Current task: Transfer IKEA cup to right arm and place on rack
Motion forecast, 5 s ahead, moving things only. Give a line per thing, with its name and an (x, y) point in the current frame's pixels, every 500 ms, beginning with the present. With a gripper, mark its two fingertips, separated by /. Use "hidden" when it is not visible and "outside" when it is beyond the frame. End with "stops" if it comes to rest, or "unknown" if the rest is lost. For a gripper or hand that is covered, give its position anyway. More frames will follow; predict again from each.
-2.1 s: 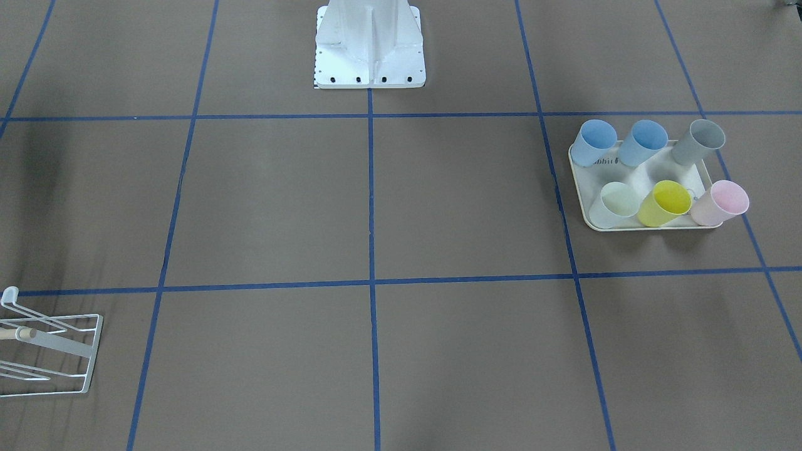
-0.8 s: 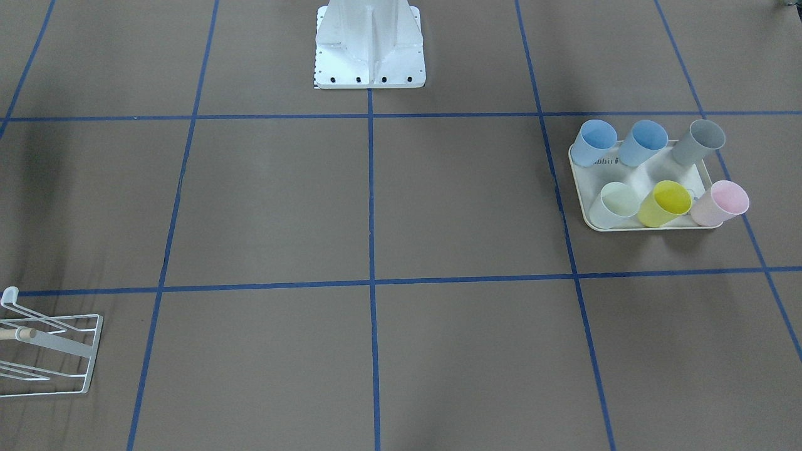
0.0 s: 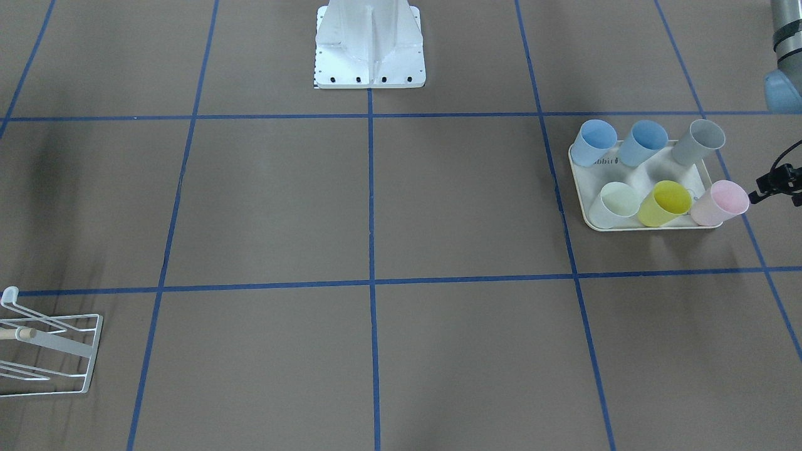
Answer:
pink cup: (721, 203) (720, 203) (729, 202) (759, 198) (788, 193) (683, 176) (552, 155) (450, 129) (420, 87) (391, 46) (372, 24)
robot's left gripper: (791, 202)/(751, 199) (768, 203)/(729, 199) (742, 203)/(731, 202) (784, 195)/(783, 195) outside (712, 168)/(711, 167) (568, 154)/(567, 154) (469, 131)/(468, 130) (434, 79)/(434, 78) (409, 43)/(409, 43) (389, 22)/(389, 21)
robot's right gripper: outside outside outside outside (51, 219)/outside (169, 212)/(124, 226) (229, 191)/(192, 207) (286, 151)/(264, 175) (317, 57)/(322, 103) (332, 16)/(343, 71) (338, 7)/(349, 64)

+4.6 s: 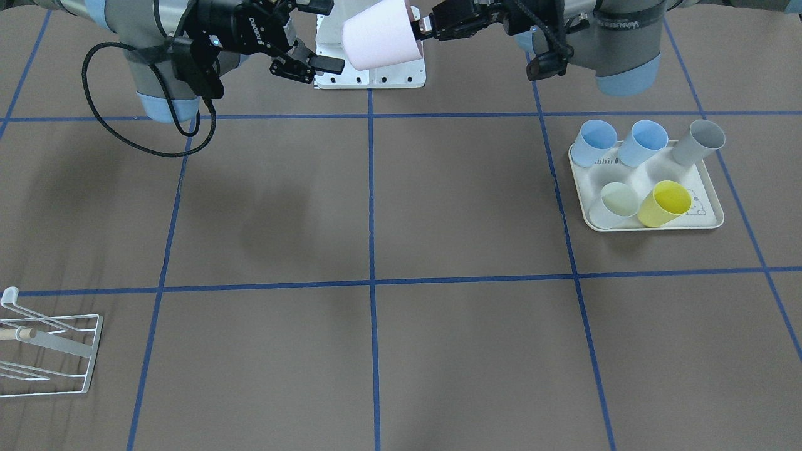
pink cup: (382, 34) (368, 20) (363, 15) (360, 11) (356, 14) (351, 29) (345, 44) (277, 134) (204, 225) hidden hidden
robot's left gripper: (400, 35)/(400, 34) (388, 21)/(388, 20) (387, 20)/(387, 19) (383, 14)/(383, 13) (382, 11)/(382, 11) (383, 15)/(382, 9) (411, 43)/(413, 26) (450, 105)/(452, 91) (460, 142)/(463, 135) (462, 151)/(464, 147) (465, 159)/(467, 156)
robot's right gripper: (334, 13)/(345, 68) (339, 6)/(350, 63) outside/(351, 52) outside/(352, 50) outside/(354, 47) outside/(355, 43) (340, 4)/(351, 48) (283, 119)/(285, 155) (144, 232)/(122, 256) outside outside

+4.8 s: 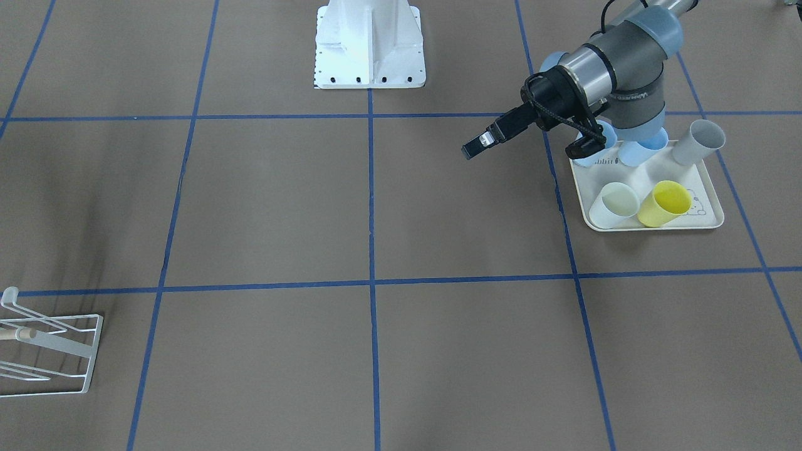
pink cup: hidden hidden hidden (2, 277) (14, 286) (25, 294) (32, 301) stops
robot's left gripper: (464, 155)/(466, 152) (468, 164)/(471, 162) (471, 168)/(474, 166) (471, 169)/(474, 168) (471, 170)/(474, 168) (471, 170)/(474, 169) (488, 181)/(487, 175) (581, 206)/(569, 197) (725, 211)/(705, 202) (781, 177)/(746, 172) (768, 137)/(734, 135)
robot's right gripper: outside outside outside (2, 262)/outside (8, 274)/outside (21, 271)/outside (28, 268)/outside (82, 243)/(18, 260) (135, 228)/(78, 242) (164, 222)/(110, 237) (172, 219)/(120, 235)

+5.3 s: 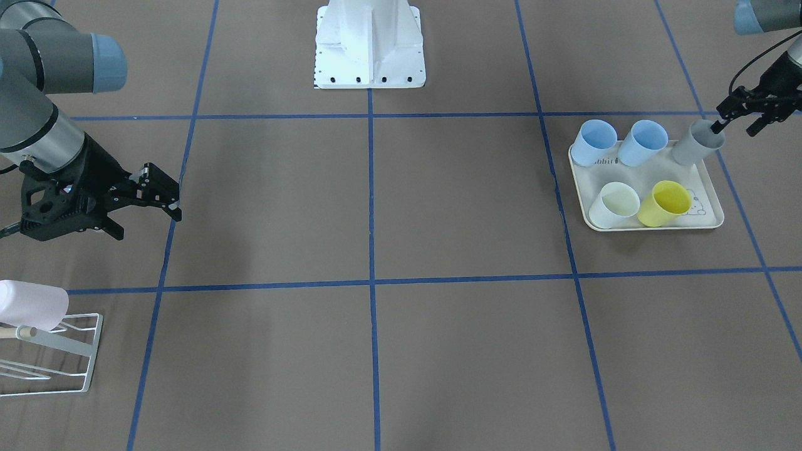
grey cup: (699, 142) (700, 137) (701, 133) (676, 147) (642, 167) (577, 177) (418, 146) (401, 101) (385, 56) (375, 34) (372, 31)
robot's left gripper: (748, 134)/(715, 132) (727, 147)/(701, 144) (706, 141)/(705, 140) (746, 133)/(745, 133) (734, 165)/(734, 165) (586, 189)/(585, 188) (432, 152)/(431, 152) (386, 91)/(385, 91) (387, 54)/(387, 53) (384, 42)/(384, 42) (380, 40)/(381, 39)
robot's right gripper: (179, 218)/(127, 234) (184, 217)/(132, 234) (186, 219)/(134, 235) (191, 219)/(139, 236) (215, 218)/(163, 234) (274, 199)/(233, 214) (305, 131)/(282, 162) (330, 46)/(325, 98) (334, 13)/(335, 74) outside/(344, 62) outside/(352, 54)

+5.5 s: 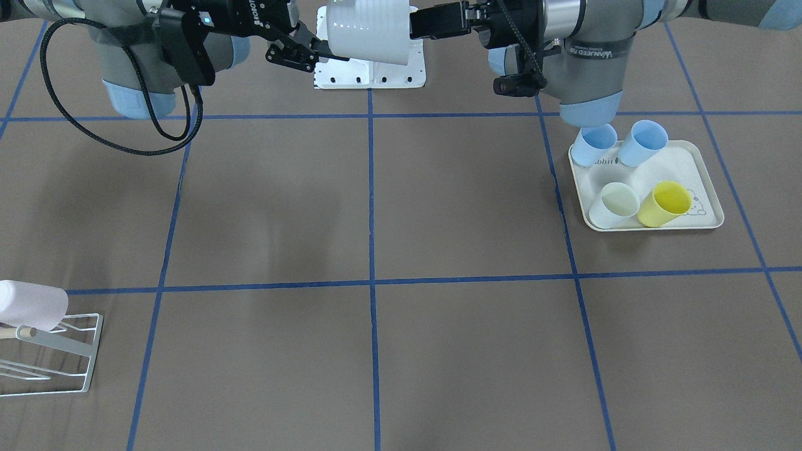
grey cup: (368, 28) (368, 27) (368, 26) (367, 25) (367, 23) (367, 21) (362, 22) (330, 47) (207, 149) (117, 223) hidden
robot's left gripper: (378, 32)/(378, 32) (378, 31)/(378, 31) (377, 31)/(377, 31) (376, 29)/(377, 29) (376, 27)/(376, 27) (377, 28)/(377, 27) (383, 32)/(389, 26) (413, 79)/(424, 69) (431, 115)/(442, 105) (437, 133)/(446, 123) (437, 137)/(446, 128)
robot's right gripper: outside/(352, 55) outside/(352, 55) outside/(354, 53) outside/(353, 55) outside/(352, 56) outside/(356, 50) (351, 3)/(355, 51) (316, 22)/(322, 69) (248, 130)/(239, 165) (71, 212)/(43, 236) outside

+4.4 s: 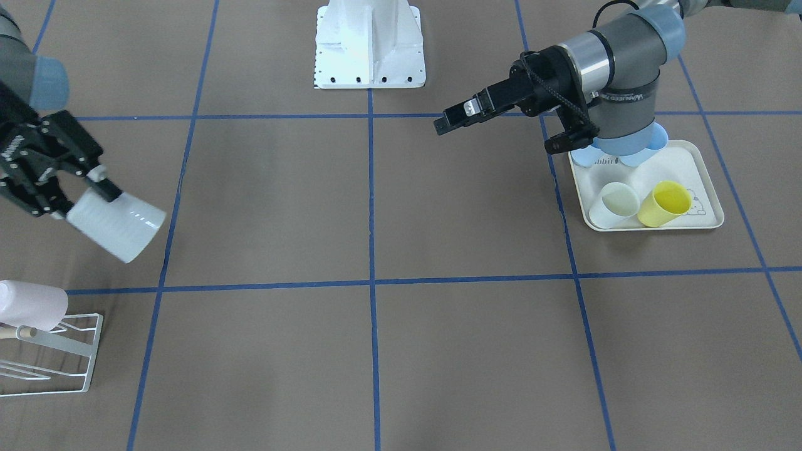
robot's left gripper: (436, 129)/(445, 118) (438, 136)/(446, 128) (437, 140)/(445, 133) (437, 143)/(445, 136) (437, 143)/(445, 136) (437, 143)/(444, 136) (437, 143)/(444, 136) (436, 142)/(444, 135) (438, 142)/(445, 134) (477, 170)/(477, 152) (614, 213)/(602, 193)
robot's right gripper: (137, 195)/(115, 221) outside outside outside outside outside outside outside outside outside (30, 284)/outside

